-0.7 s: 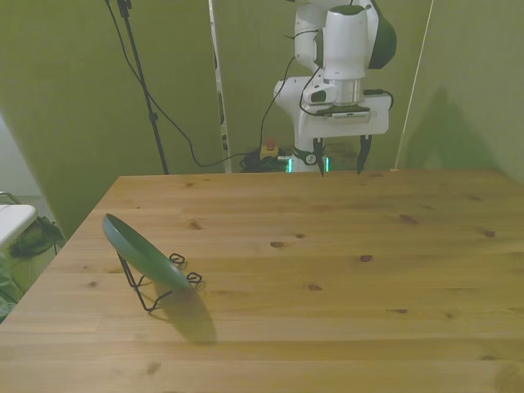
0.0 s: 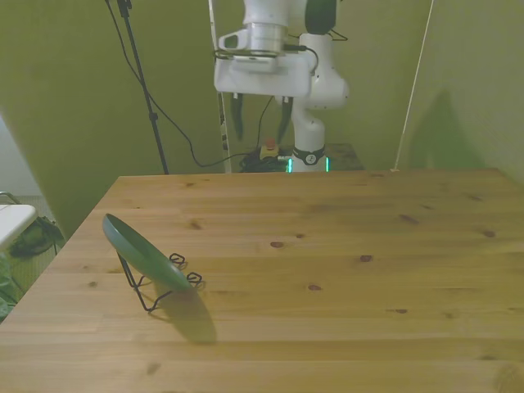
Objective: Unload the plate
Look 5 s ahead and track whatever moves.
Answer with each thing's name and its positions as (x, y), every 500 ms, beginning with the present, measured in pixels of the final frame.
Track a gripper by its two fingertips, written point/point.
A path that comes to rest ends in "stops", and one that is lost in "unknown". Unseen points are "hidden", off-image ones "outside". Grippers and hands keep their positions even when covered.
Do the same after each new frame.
green plate: (147, 253) (147, 253) (147, 253) (147, 253) (147, 253) (147, 253) (147, 253) (147, 253) (146, 253) (146, 253) (211, 255)
gripper: (242, 138)/(277, 142) (203, 138)/(241, 140) (137, 134)/(179, 143) (86, 156)/(129, 171) (96, 189)/(144, 200) (77, 210)/(127, 220) (76, 224)/(128, 233) (78, 225)/(124, 230) (92, 230)/(116, 231) (102, 228)/(106, 228) (120, 206)/(120, 206)

